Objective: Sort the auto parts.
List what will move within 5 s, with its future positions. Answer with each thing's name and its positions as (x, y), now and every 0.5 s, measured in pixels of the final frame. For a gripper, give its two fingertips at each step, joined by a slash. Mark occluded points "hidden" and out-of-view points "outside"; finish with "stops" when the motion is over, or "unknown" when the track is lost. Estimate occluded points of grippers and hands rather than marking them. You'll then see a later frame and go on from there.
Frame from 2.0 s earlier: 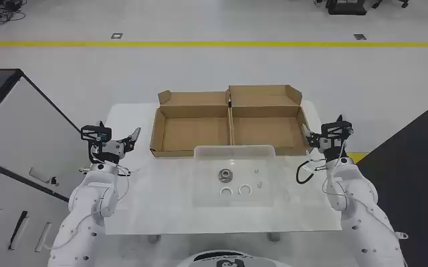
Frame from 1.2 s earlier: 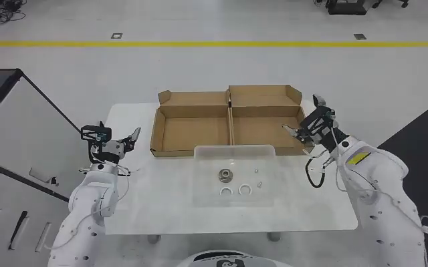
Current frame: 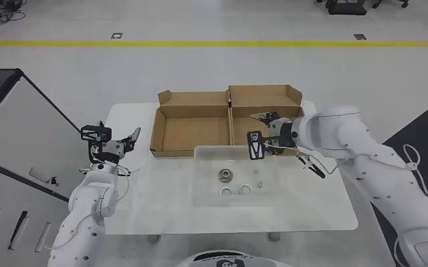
robot's right gripper: (261, 155)/(256, 110) (254, 176)/(244, 131) (263, 183)/(251, 141) (263, 189)/(253, 148) (264, 191)/(258, 151) (264, 191)/(259, 151) (263, 194)/(258, 155) (262, 186)/(259, 163) (261, 188)/(259, 169) stops

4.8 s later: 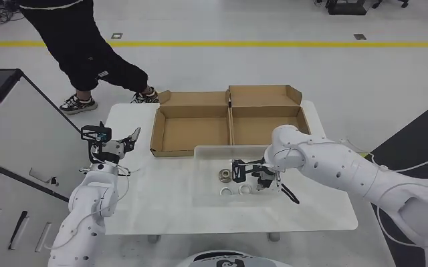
small silver bolt: hidden hidden (259, 186) hidden hidden hidden hidden (256, 162) (250, 157) (244, 154) (237, 153)
robot's right gripper: (260, 189)/(258, 172) (260, 189)/(259, 173) (260, 188)/(260, 176) (260, 181)/(260, 181) (259, 179)/(259, 179) (263, 173)/(263, 173) (261, 161)/(260, 160) (256, 160)/(256, 160) (253, 156)/(253, 155) (234, 145)/(234, 145) (223, 142)/(223, 142)

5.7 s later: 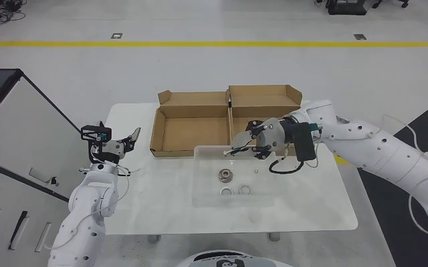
small silver bolt: (228, 152) (231, 151) (265, 177) (281, 166) (288, 148) (297, 149) (332, 149) (322, 142) (311, 134) (298, 128) (276, 128)
robot's right gripper: (229, 148)/(228, 147) (227, 147)/(227, 147) (266, 169)/(266, 168) (304, 156)/(305, 155) (291, 141)/(291, 140) (290, 143)/(290, 142) (317, 140)/(317, 139) (249, 141)/(249, 140) (287, 139)/(287, 138) (290, 121)/(290, 120) (227, 128)/(227, 127)

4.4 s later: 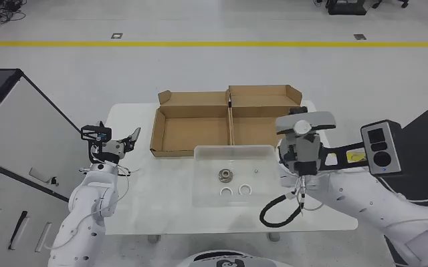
small silver bolt: (302, 127) (281, 128) (259, 129) (265, 126) (266, 125) (262, 108) (258, 87) (253, 65) hidden hidden hidden
robot's right gripper: (300, 124)/(300, 122) (236, 126)/(236, 125) (251, 126)/(251, 125) (269, 122)/(269, 121) (269, 122)/(269, 121) (281, 85)/(281, 85) (295, 49)/(295, 49) (256, 62)/(256, 62) (258, 81)/(258, 81) (260, 92)/(260, 91) (268, 106)/(267, 106)

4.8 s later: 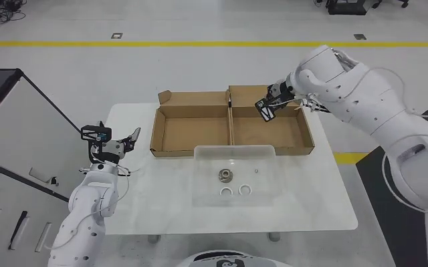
robot's right gripper: (265, 103)/(265, 102) (273, 111)/(273, 111) (281, 116)/(281, 116) (282, 126)/(282, 126) (284, 130)/(284, 129) (282, 131)/(282, 131) (283, 135)/(279, 127) (286, 134)/(273, 104) (282, 127)/(266, 96) (282, 130)/(261, 99) (279, 144)/(256, 111)

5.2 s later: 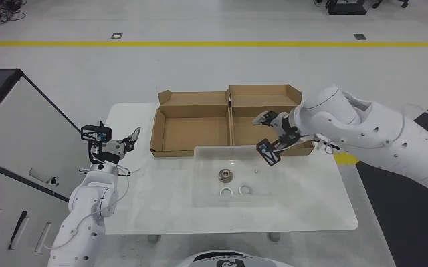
robot's right gripper: (280, 147)/(255, 114) (278, 148)/(252, 116) (277, 148)/(251, 116) (268, 151)/(237, 124) (268, 154)/(234, 130) (268, 155)/(234, 130) (260, 169)/(232, 134) (253, 180)/(227, 142) (256, 180)/(237, 140) (257, 183)/(241, 144) (255, 184)/(246, 144)

